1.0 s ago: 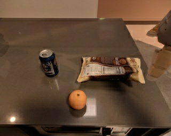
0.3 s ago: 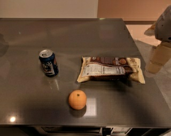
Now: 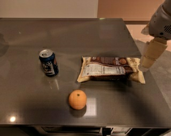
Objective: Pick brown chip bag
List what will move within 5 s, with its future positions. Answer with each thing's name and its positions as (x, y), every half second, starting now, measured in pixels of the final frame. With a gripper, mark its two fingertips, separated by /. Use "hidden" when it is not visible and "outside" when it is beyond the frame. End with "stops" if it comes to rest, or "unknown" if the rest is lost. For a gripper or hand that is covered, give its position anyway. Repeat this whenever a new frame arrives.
brown chip bag: (111, 69) (111, 69) (111, 69) (111, 69) (111, 69) (111, 69) (111, 69) (112, 68) (114, 66) (118, 56) (119, 42)
robot gripper: (143, 70)/(143, 32) (136, 66)/(141, 33) (129, 70)/(135, 39) (121, 79)/(128, 48) (116, 82)/(122, 52) (112, 83)/(118, 54) (111, 80)/(115, 58) (111, 75)/(115, 61) (112, 71)/(115, 62) (116, 59)/(118, 53) (117, 45)/(120, 39)

